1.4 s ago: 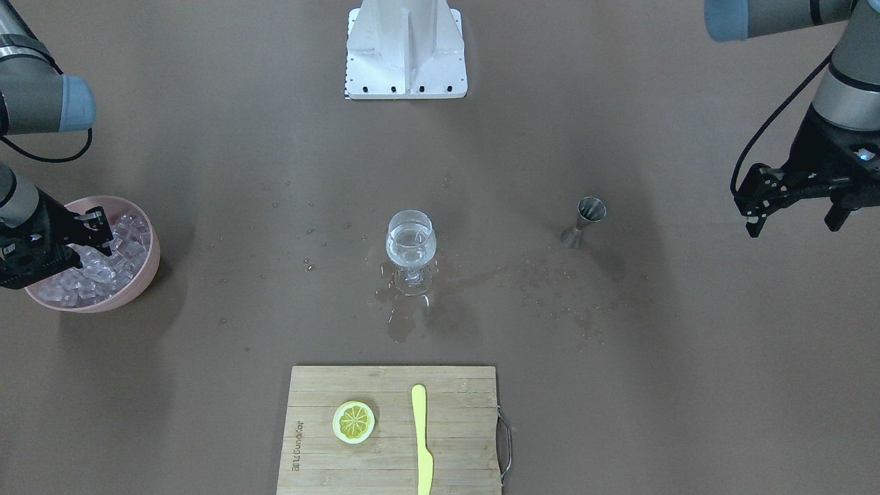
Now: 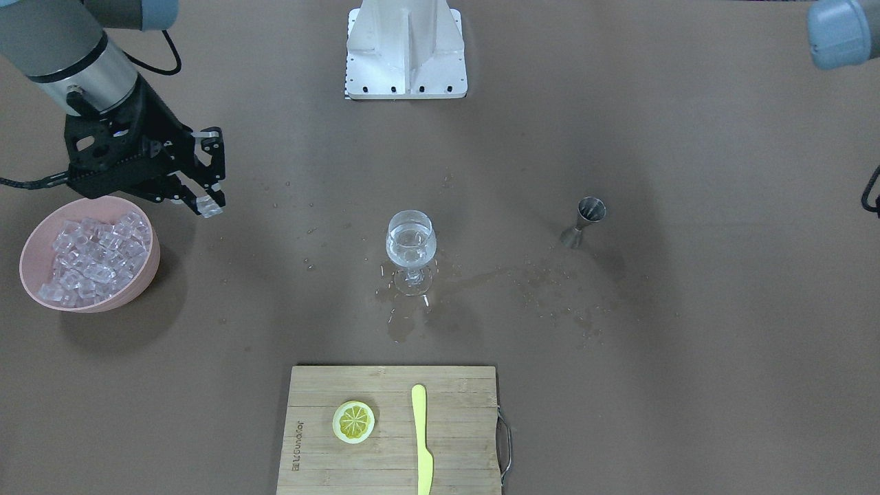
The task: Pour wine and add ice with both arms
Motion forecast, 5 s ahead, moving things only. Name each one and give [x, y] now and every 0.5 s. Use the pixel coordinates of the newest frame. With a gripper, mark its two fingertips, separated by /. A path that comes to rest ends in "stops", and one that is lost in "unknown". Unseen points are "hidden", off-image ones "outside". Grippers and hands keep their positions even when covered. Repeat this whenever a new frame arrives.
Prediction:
clear ice cube: [208, 206] [285, 201] [350, 201] [393, 207] [411, 241] stops
robot's right gripper: [219, 201]/[201, 208] [312, 194]/[295, 201] [393, 196]/[376, 202] [413, 206]/[397, 211] [426, 202]/[387, 215] [389, 185]/[328, 204] [180, 187]/[113, 204] outside outside outside outside

